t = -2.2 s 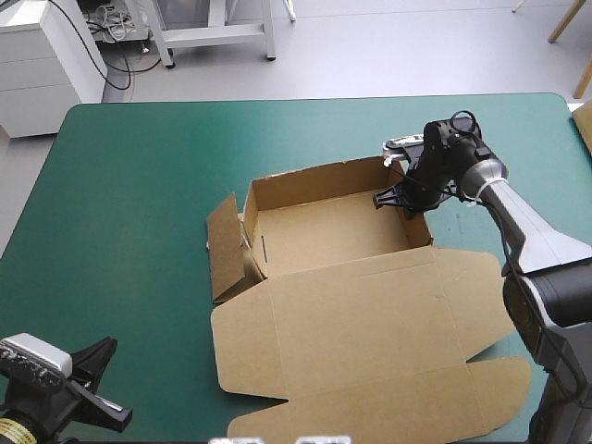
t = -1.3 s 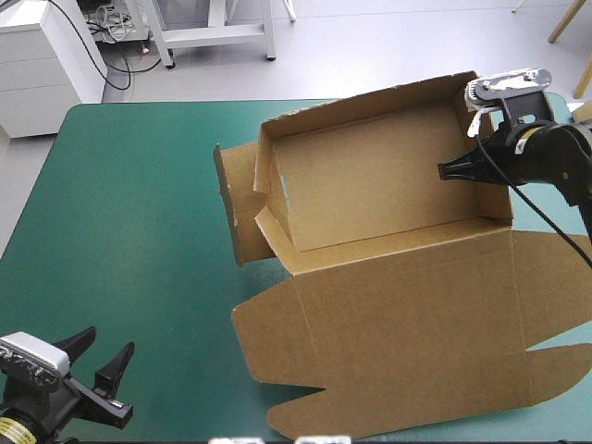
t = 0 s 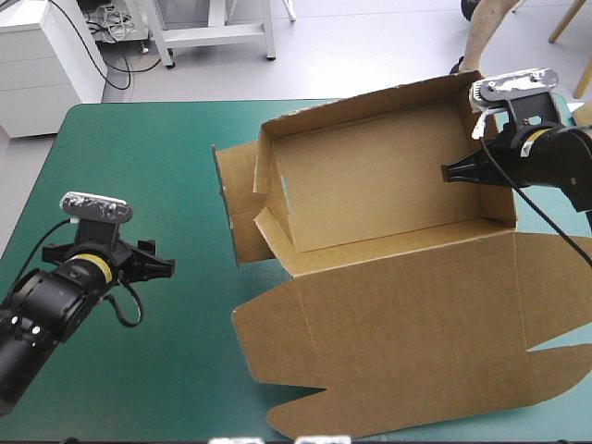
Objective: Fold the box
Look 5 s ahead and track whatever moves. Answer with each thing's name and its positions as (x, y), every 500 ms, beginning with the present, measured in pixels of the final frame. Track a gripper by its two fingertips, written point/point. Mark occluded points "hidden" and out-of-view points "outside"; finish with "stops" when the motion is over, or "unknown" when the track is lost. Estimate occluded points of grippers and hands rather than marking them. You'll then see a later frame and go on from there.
brown cardboard box: (401, 261) (401, 261) (394, 262) (389, 264) (375, 266) (356, 265) (322, 270) (301, 292) (295, 299) stops
left gripper: (117, 239)/(151, 242) (123, 203)/(148, 207) (195, 196)/(206, 204) (233, 192)/(238, 203) (241, 190)/(249, 200) (238, 184)/(251, 193) (213, 186)/(230, 191) (209, 212)/(221, 215) (211, 223)/(220, 226) (206, 221)/(227, 226) (197, 188)/(224, 194)
right gripper: (486, 166)/(495, 165) (486, 166)/(495, 165) (477, 166)/(486, 165) (455, 166)/(464, 164) (428, 166)/(437, 164) (406, 166)/(414, 165) (385, 176)/(393, 174) (366, 208)/(374, 206) (360, 217)/(369, 215) (355, 203)/(375, 199) (357, 184)/(382, 180)

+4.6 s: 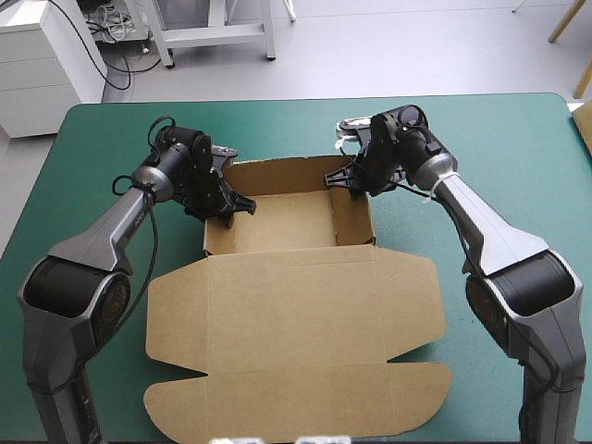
brown cardboard box: (294, 300) (294, 300) (294, 300) (294, 300) (295, 300) (319, 297) (407, 270) (502, 254) (512, 256) (518, 257) (518, 257)
left gripper: (204, 219)/(229, 226) (192, 176)/(219, 181) (134, 123)/(167, 126) (80, 205)/(114, 216) (106, 351)/(112, 355) (109, 369)/(115, 373) (108, 368)/(115, 372) (108, 367)/(115, 371) (108, 361)/(114, 365) (109, 355)/(115, 358) (111, 350)/(117, 353)
right gripper: (353, 198)/(377, 193) (358, 179)/(383, 175) (365, 166)/(392, 163) (358, 181)/(383, 178) (352, 203)/(374, 198) (372, 199)/(381, 197) (467, 187)/(474, 186) (590, 199)/(590, 200) outside outside (502, 138)/(536, 134)

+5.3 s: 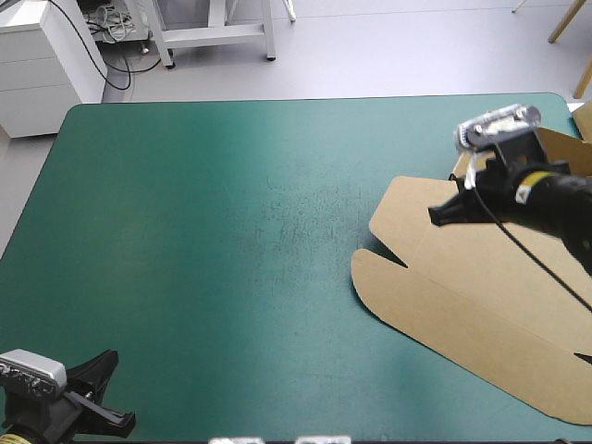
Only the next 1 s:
right gripper: (462, 183)/(501, 174) (482, 288)/(515, 279) (485, 329)/(493, 327)

